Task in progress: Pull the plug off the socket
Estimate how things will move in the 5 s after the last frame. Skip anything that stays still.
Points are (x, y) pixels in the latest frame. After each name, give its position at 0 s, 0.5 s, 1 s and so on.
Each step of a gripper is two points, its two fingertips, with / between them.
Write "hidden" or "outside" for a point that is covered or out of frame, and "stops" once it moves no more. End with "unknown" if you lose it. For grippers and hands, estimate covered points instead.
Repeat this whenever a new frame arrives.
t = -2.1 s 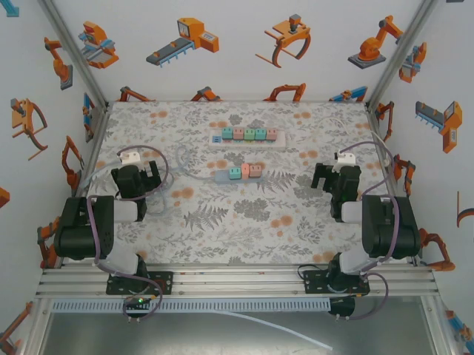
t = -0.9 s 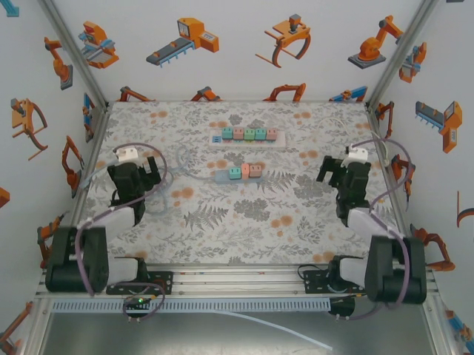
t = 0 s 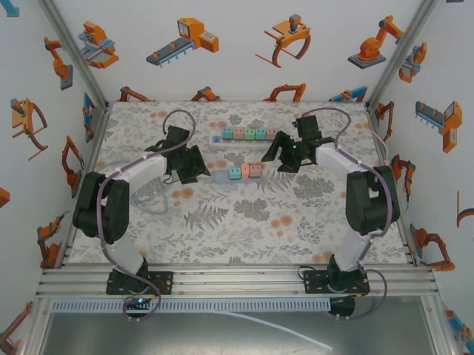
blue-grey power strip: (239, 176) (239, 176) (238, 176) (238, 182) (237, 186) (237, 191) (237, 194) stops
dusty pink plug: (255, 171) (255, 172) (255, 173) (254, 180) (254, 182) (254, 185) (254, 192) stops
salmon plug: (245, 171) (245, 171) (245, 172) (244, 177) (244, 181) (244, 184) (244, 190) stops
teal plug: (235, 173) (235, 173) (235, 174) (234, 179) (234, 183) (233, 188) (233, 192) stops
robot's left gripper: (195, 170)/(206, 165) (201, 169)/(214, 162) (208, 173)/(220, 167) (207, 173)/(220, 167) (209, 167)/(218, 164) (211, 182)/(220, 177) (203, 176)/(212, 171) (203, 178)/(215, 175) (206, 184)/(218, 183) stops
robot's right gripper: (269, 149)/(281, 158) (257, 157)/(268, 164) (256, 158)/(266, 165) (257, 164)/(267, 172) (258, 163)/(268, 172) (256, 166)/(265, 175) (259, 178)/(267, 187) (262, 152)/(276, 153) (249, 193)/(253, 177) (245, 196)/(247, 185) (243, 193)/(244, 185)

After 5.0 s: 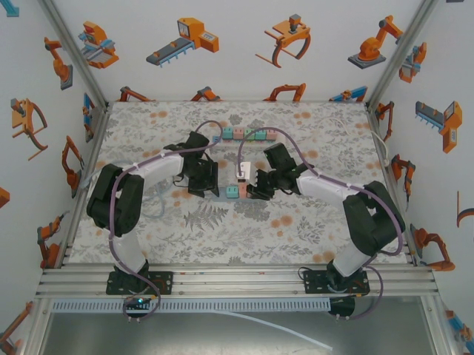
dusty pink plug: (253, 192) (255, 186) (257, 179) (260, 188) (262, 209) (257, 217) stops
robot's left gripper: (207, 186)/(219, 185) (210, 187)/(222, 187) (210, 185)/(223, 185) (214, 150)/(227, 152) (227, 182)/(235, 201) (236, 190)/(243, 217) (232, 185)/(243, 212) (225, 177)/(243, 196) (206, 162)/(226, 163) (215, 177)/(228, 176) (218, 181)/(230, 180)
robot's right gripper: (243, 193)/(244, 185) (243, 193)/(244, 185) (243, 181)/(245, 173) (269, 165)/(276, 165) (274, 200)/(279, 204) (260, 204)/(265, 209) (262, 204)/(270, 211) (267, 188)/(278, 191) (247, 193)/(255, 176) (237, 200)/(241, 183) (236, 197)/(240, 180)

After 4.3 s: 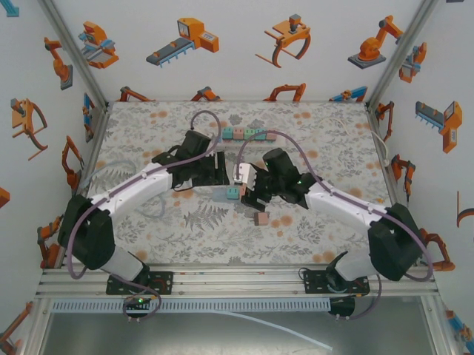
salmon plug: (243, 192) (243, 192) (243, 192) (243, 192) (243, 192) (243, 192) (243, 192) (240, 186) (233, 173) hidden (279, 209)
robot's left gripper: (213, 172)/(227, 171) (217, 181)/(229, 180) (220, 180)/(231, 179) (223, 180)/(233, 179) (227, 181)/(233, 180) (226, 181)/(233, 181) (226, 181)/(233, 181) (227, 181)/(233, 181) (227, 181)/(234, 180) (225, 179)/(235, 179) (219, 164)/(231, 169)
robot's right gripper: (238, 198)/(242, 180) (236, 198)/(240, 181) (235, 198)/(239, 183) (234, 193)/(237, 183) (234, 193)/(236, 183) (234, 193)/(236, 183) (234, 193)/(236, 183) (234, 190)/(236, 181) (226, 175)/(229, 163) (265, 160)/(276, 156) (276, 193)/(286, 196)

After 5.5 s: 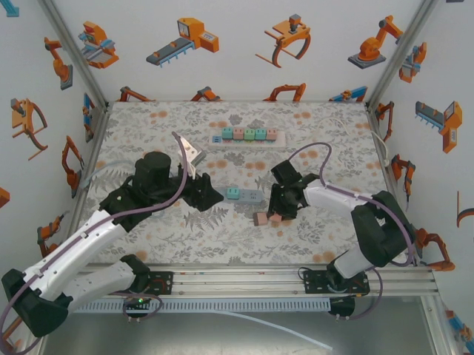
teal plug: (233, 193) (233, 193) (233, 193) (233, 193) (233, 193) (233, 193) (233, 193) (233, 193) (232, 190) (227, 177) (230, 195)
robot's left gripper: (212, 175)/(223, 185) (209, 172)/(222, 182) (192, 167)/(208, 171) (191, 171)/(206, 171) (196, 174)/(210, 173) (200, 177)/(214, 176) (211, 181)/(220, 180) (213, 183)/(221, 183) (213, 184)/(221, 184) (212, 183)/(221, 183) (212, 163)/(222, 163)
robot's right gripper: (272, 204)/(282, 207) (270, 203)/(282, 207) (278, 180)/(292, 181) (255, 170)/(265, 158) (234, 191)/(236, 177) (224, 193)/(224, 182) (223, 192)/(223, 184) (222, 191)/(223, 184) (222, 187)/(222, 180) (220, 174)/(221, 167) (249, 151)/(255, 151)

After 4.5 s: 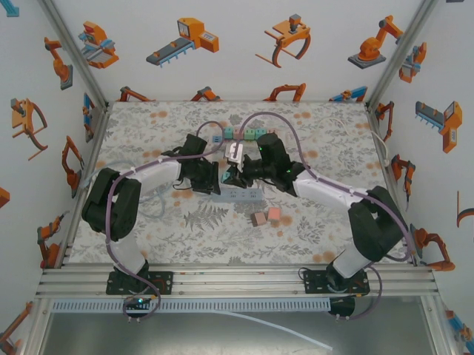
teal plug: (227, 177) (230, 195) (233, 212) (233, 222) (233, 223) stops
white power strip: (247, 138) (247, 138) (247, 138) (247, 138) (247, 138) (247, 138) (247, 138) (247, 138) (246, 146) (242, 164) (241, 174)
dusty pink plug: (271, 135) (271, 135) (271, 135) (271, 135) (271, 135) (271, 135) (271, 135) (271, 135) (271, 141) (268, 160) (267, 171)
robot's left gripper: (212, 183)/(221, 183) (212, 163)/(222, 164) (202, 172)/(216, 192) (200, 182)/(213, 205) (201, 182)/(215, 204) (197, 177)/(214, 196) (187, 137)/(210, 137) (195, 125)/(208, 119) (205, 130)/(211, 126) (199, 151)/(204, 146) (199, 163)/(207, 158)
robot's right gripper: (219, 175)/(221, 167) (249, 151)/(255, 151) (250, 193)/(256, 197) (233, 205)/(239, 208) (235, 205)/(244, 210) (240, 203)/(251, 207) (279, 126)/(293, 133) (287, 124)/(296, 129) (284, 127)/(289, 131) (281, 147)/(286, 151) (279, 158)/(287, 163)

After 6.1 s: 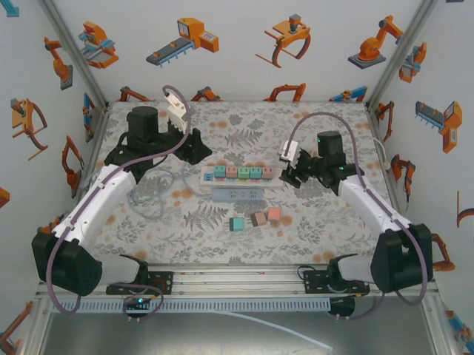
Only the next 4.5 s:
dusty pink plug: (267, 173) (267, 173) (268, 175) (267, 174) (267, 174) (267, 174) (268, 173) (270, 170) (276, 163) (284, 174)
robot's left gripper: (200, 131)/(212, 140) (206, 140)/(219, 148) (189, 155)/(201, 154) (197, 159)/(207, 157) (202, 163)/(210, 162) (202, 163)/(211, 163) (203, 163)/(211, 163) (203, 162)/(211, 162) (198, 160)/(208, 160) (203, 152)/(214, 160)
robot's right gripper: (275, 171)/(280, 156) (265, 175)/(266, 161) (260, 175)/(260, 167) (259, 174)/(259, 167) (259, 174)/(259, 167) (259, 174)/(259, 166) (258, 172)/(259, 165) (258, 167)/(259, 160) (264, 150)/(269, 144) (290, 171)/(296, 173)

